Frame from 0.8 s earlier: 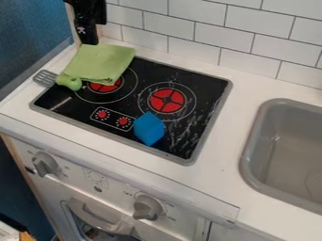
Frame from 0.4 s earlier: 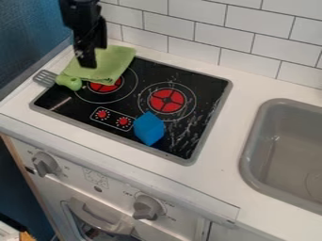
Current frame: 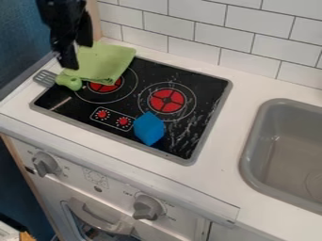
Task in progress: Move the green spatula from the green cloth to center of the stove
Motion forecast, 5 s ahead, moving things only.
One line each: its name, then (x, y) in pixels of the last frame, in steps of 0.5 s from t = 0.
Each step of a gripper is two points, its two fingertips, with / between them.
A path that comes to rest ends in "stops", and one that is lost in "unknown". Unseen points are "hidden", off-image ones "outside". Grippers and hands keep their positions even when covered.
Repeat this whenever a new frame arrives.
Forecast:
green-handled spatula: (58, 80) (58, 81) (57, 82) (56, 83) (58, 90) (63, 91) (86, 128) (113, 153) (137, 157) (152, 140) (166, 120)
black robot gripper: (71, 68)/(87, 46) (55, 79)/(74, 60) (57, 87)/(72, 71) (59, 93)/(70, 80) (62, 100)/(73, 85) (66, 103)/(79, 89) (87, 144)/(104, 131) (113, 173)/(133, 161) (137, 179)/(157, 167) (153, 158)/(171, 145) (169, 133)/(184, 120)

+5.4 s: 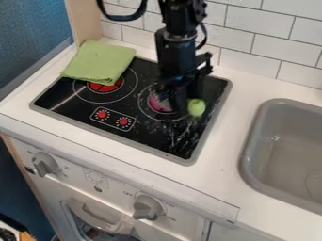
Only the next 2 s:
green-handled spatula: (177, 104) (191, 89) (183, 91) (162, 101) (150, 107)
black robot gripper: (182, 113)/(195, 100) (194, 98)/(207, 85) (185, 99)/(198, 86) (163, 109)/(178, 97) (150, 118)/(166, 104)

